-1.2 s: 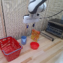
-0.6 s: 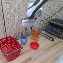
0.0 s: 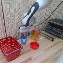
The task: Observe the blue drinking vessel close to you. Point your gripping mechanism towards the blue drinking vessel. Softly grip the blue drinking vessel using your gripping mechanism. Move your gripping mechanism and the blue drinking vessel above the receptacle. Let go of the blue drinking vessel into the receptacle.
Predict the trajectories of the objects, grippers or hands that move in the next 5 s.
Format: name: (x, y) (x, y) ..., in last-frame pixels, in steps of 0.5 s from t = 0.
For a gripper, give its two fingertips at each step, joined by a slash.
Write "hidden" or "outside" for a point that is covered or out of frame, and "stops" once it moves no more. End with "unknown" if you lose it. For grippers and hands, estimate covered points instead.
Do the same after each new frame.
blue cup: (24, 40) (24, 40) (24, 40) (24, 40) (24, 40) (24, 40) (24, 40) (24, 40) (25, 38) (25, 32) (22, 26)
gripper: (29, 34)/(24, 35) (29, 35)/(24, 36) (29, 32)/(24, 33) (30, 33)/(25, 34) (31, 36)/(26, 37) (30, 39)/(25, 40) (30, 40)/(25, 41) (28, 40)/(27, 40) (28, 38)/(27, 38) (28, 31)/(28, 31) (25, 26)/(25, 26)

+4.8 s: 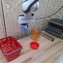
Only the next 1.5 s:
blue cup: (24, 28) (19, 27) (12, 35) (9, 44)
gripper: (27, 27)/(26, 27) (22, 25)/(22, 25) (15, 34)/(14, 35) (13, 46)/(12, 46)

